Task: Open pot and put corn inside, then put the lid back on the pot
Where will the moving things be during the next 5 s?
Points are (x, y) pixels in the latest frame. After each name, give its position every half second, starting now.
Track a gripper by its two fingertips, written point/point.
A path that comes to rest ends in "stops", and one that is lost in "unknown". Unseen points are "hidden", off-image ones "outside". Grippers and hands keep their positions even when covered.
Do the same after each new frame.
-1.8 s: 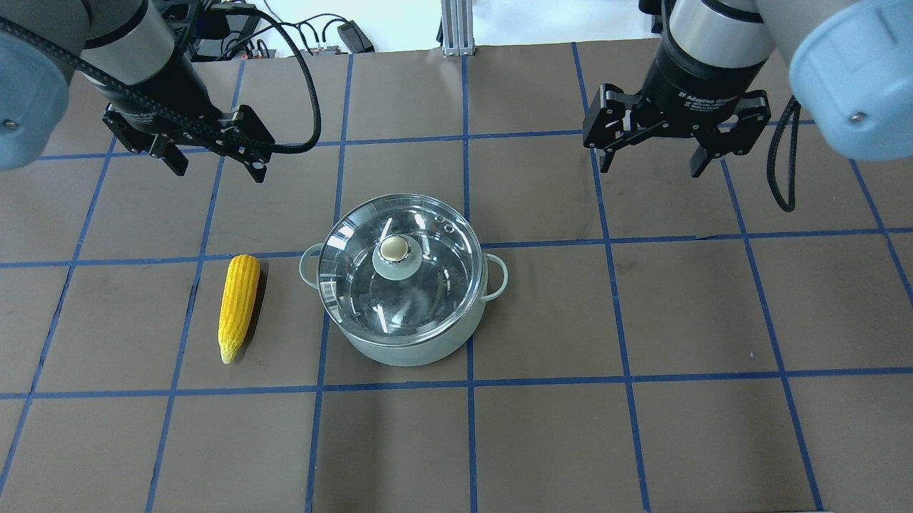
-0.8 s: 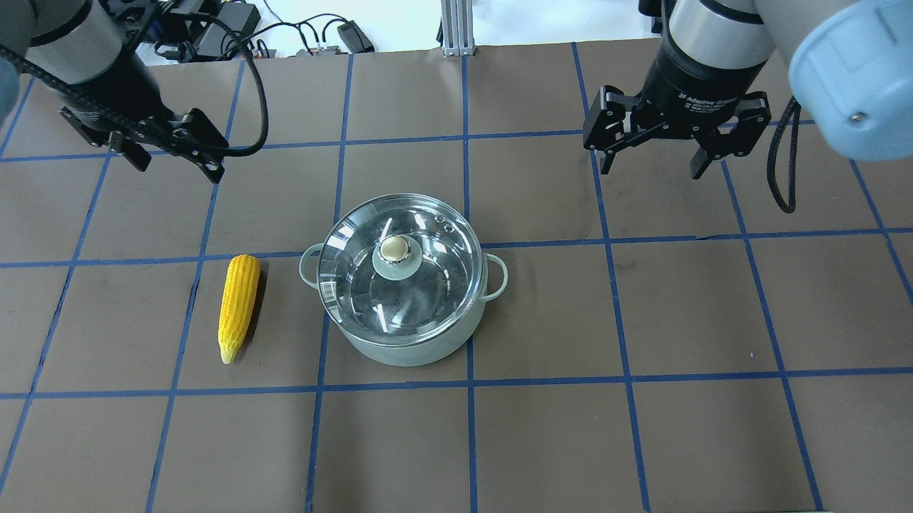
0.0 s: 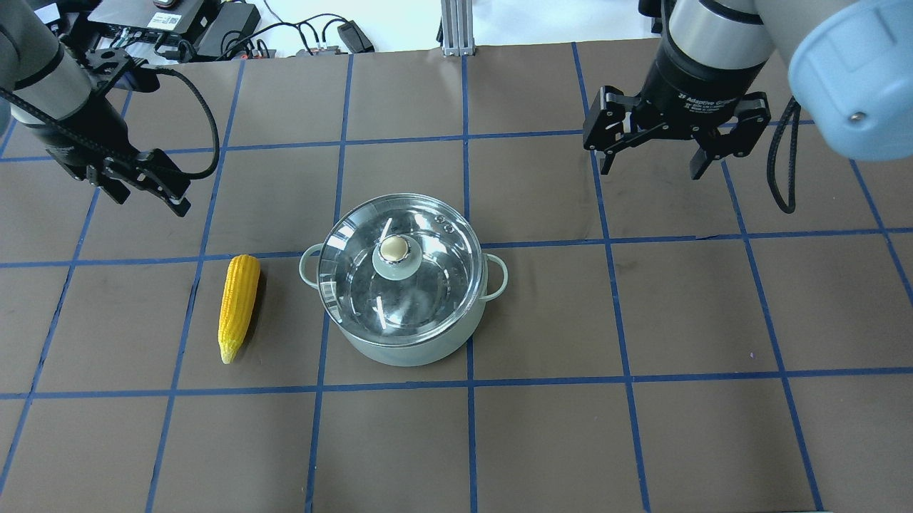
yellow corn cob: (238, 305) (238, 305) (238, 305) (238, 305) (238, 305) (238, 305) (238, 306) (238, 306) (233, 304) (220, 296) (218, 271)
robot's left gripper: (127, 198)/(184, 210) (161, 225)/(211, 233) (189, 243)/(235, 249) (205, 263)/(249, 267) (215, 268)/(257, 272) (220, 269)/(261, 273) (224, 271)/(263, 274) (236, 275)/(255, 277) (234, 272)/(249, 273) (211, 266)/(229, 265) (210, 236)/(229, 235)

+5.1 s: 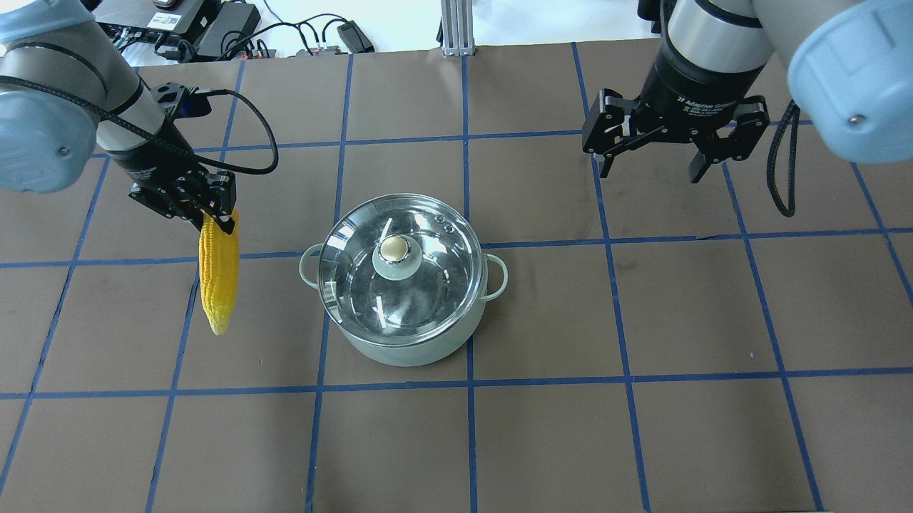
yellow corn cob: (218, 266) (202, 230) (187, 218) (186, 220) (187, 222) (188, 223) (189, 223) (193, 224) (200, 224) (207, 225) (257, 238)
glass pot lid: (399, 268) (399, 268) (399, 268) (399, 268) (399, 268) (399, 268) (399, 268) (414, 260) (445, 245) (475, 230) (518, 221)
robot's left gripper: (211, 231)/(230, 229) (193, 192)/(215, 191) (177, 174)/(200, 173) (177, 175)/(200, 174) (179, 177)/(202, 177) (179, 179)/(202, 178) (180, 179)/(202, 179) (182, 180)/(204, 180) (182, 180)/(204, 179) (201, 181)/(224, 181) (295, 194)/(318, 196)
robot's right gripper: (606, 168)/(690, 173) (574, 162)/(656, 171) (431, 180)/(500, 190) (381, 204)/(443, 214) (373, 222)/(432, 231) (379, 238)/(421, 243) (384, 242)/(416, 247) (384, 243)/(416, 247) (388, 227)/(421, 232) (467, 188)/(506, 192) (561, 172)/(606, 173)

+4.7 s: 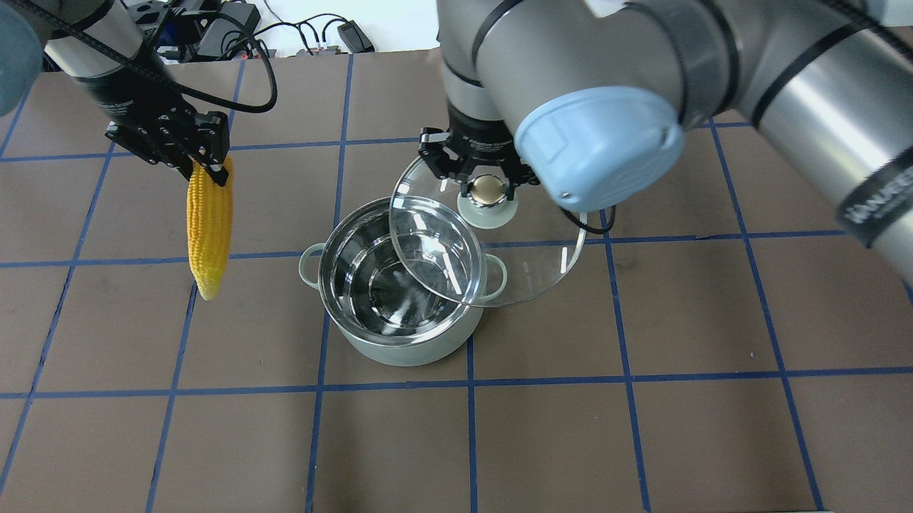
yellow corn cob: (210, 225) (289, 246) (368, 268) (402, 275) (405, 272) (409, 278) stops
glass pot lid: (488, 224) (539, 219) (591, 214) (612, 214) (613, 216) (613, 217) (613, 217) (613, 217) (614, 219) (612, 221) (565, 224)
robot's left gripper: (234, 183)/(256, 183) (336, 204)/(357, 207) (394, 229)/(414, 232) (402, 238)/(421, 242) (379, 218)/(433, 229) (326, 197)/(386, 205) (238, 166)/(305, 164) (180, 152)/(251, 145) (172, 157)/(244, 150) stops
robot's right gripper: (517, 177)/(559, 180) (581, 168)/(625, 169) (594, 172)/(639, 172) (596, 176)/(641, 176) (595, 177)/(640, 178) (596, 178)/(641, 178) (596, 178)/(641, 179) (596, 178)/(641, 178) (597, 181)/(643, 182) (597, 183)/(642, 183) (559, 183)/(603, 186)

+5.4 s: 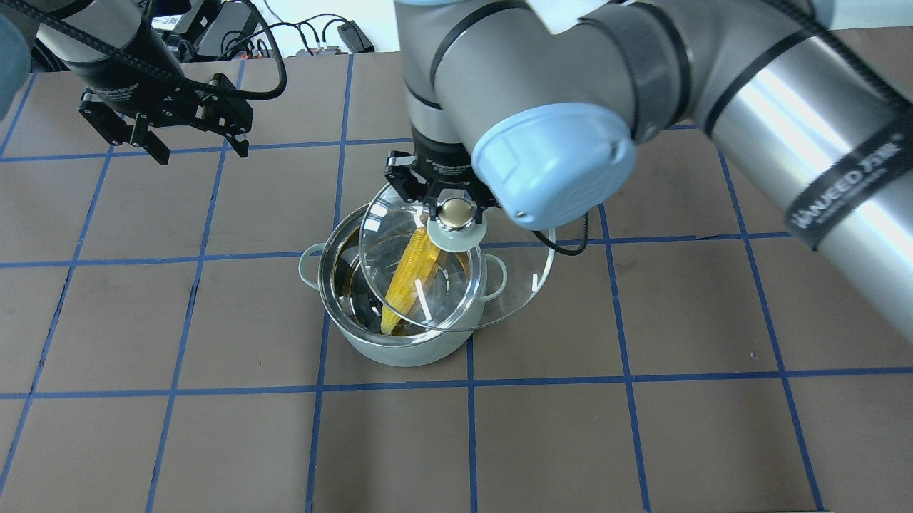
glass pot lid: (456, 248) (408, 255) (402, 258) (401, 261) stops
robot's right gripper: (447, 208)/(486, 211) (393, 218)/(429, 222) (387, 220)/(422, 225) (386, 226)/(420, 231) (384, 233)/(417, 237) stops

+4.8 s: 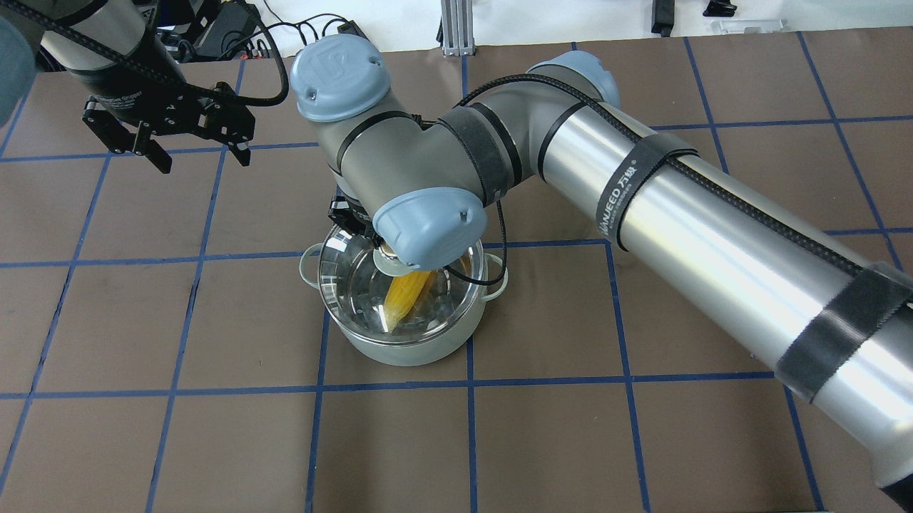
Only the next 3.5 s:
robot's right gripper: (386, 239)/(418, 242) (385, 235)/(417, 239) (388, 235)/(420, 239) (372, 219)/(433, 227) (430, 180)/(500, 188) (577, 136)/(659, 140) (636, 134)/(722, 134) (636, 136)/(722, 136)

